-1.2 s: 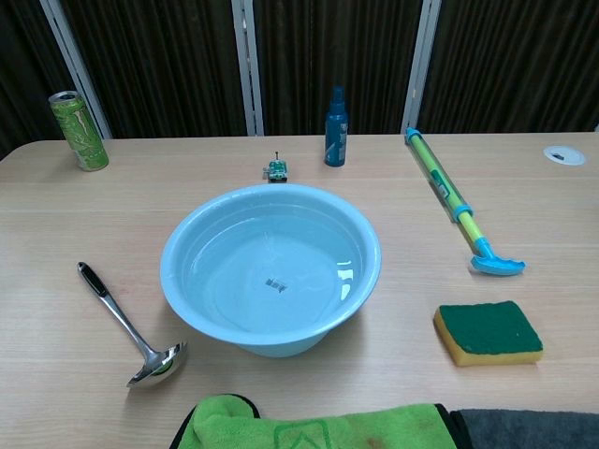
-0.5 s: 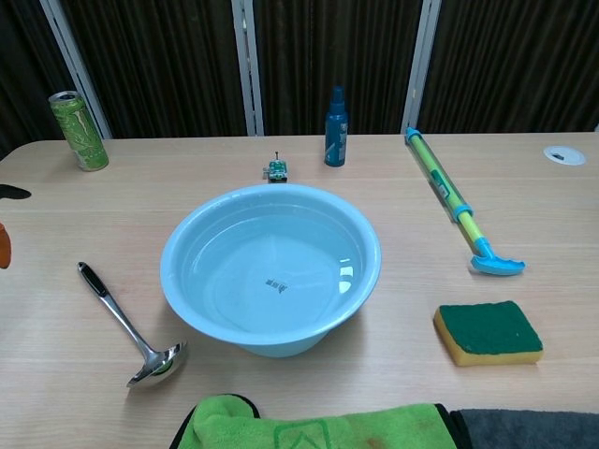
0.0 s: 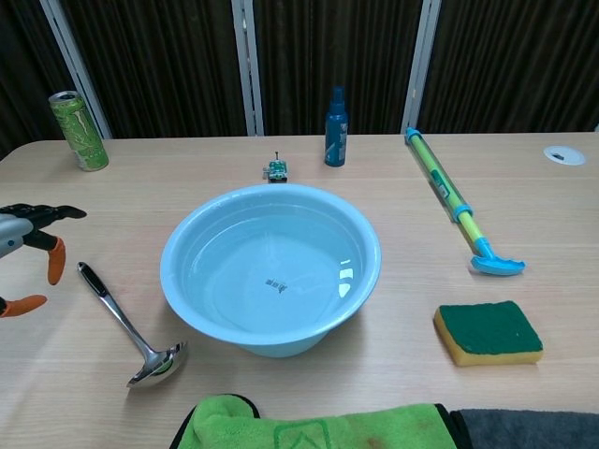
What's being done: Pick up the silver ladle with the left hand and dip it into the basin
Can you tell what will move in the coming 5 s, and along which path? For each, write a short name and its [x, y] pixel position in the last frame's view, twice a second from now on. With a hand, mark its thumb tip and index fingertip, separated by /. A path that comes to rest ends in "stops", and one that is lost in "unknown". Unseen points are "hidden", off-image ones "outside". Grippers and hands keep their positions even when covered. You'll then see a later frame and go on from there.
silver ladle with black handle: [137, 337] [137, 337] [137, 337] [137, 336] [139, 333] [146, 329] [145, 323] [149, 299] [169, 260] [203, 244] [232, 251]
left robot hand: [46, 298]/[53, 283] [92, 311]/[103, 294] [109, 319]/[119, 302] [112, 320]/[121, 305] [114, 313]/[120, 302] [107, 308]/[112, 300] [81, 284]/[86, 277] [83, 253]/[90, 245] [110, 220]/[116, 213] [151, 209]/[156, 204] [185, 216]/[189, 211]

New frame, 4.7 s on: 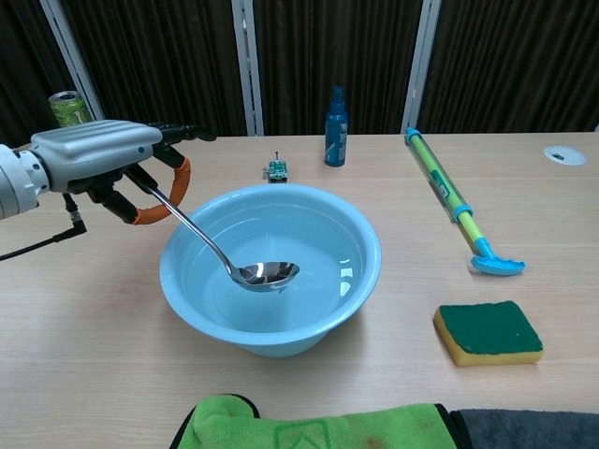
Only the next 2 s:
silver ladle with black handle: [220, 243] [240, 256] [235, 256] [226, 242] [213, 208]
left robot hand: [169, 209]/[174, 203] [195, 221]/[199, 216] [190, 219]/[195, 214] [181, 203]/[186, 198] [168, 165]/[173, 161]

